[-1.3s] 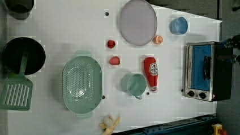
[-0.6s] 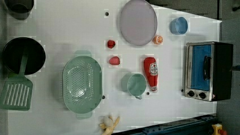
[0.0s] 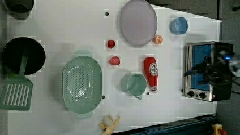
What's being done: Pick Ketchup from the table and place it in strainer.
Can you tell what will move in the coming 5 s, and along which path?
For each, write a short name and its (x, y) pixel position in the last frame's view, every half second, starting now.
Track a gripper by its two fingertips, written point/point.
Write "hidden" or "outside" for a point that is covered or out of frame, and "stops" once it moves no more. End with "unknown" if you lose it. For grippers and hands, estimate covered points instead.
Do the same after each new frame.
red ketchup bottle: (151, 72) (151, 72) (151, 72) (151, 72) (150, 72) (168, 69) (179, 64) (157, 67) (103, 78) (79, 84) (79, 83)
black robot gripper: (185, 73)/(198, 83) (168, 73)/(178, 74) (159, 69)/(164, 68) (149, 73)/(156, 72) (146, 76)/(152, 75) (160, 74)/(167, 73) (168, 69)/(176, 70) (144, 74)/(153, 75) (90, 85)/(98, 85) (75, 86)/(81, 86) (107, 83)/(115, 84)

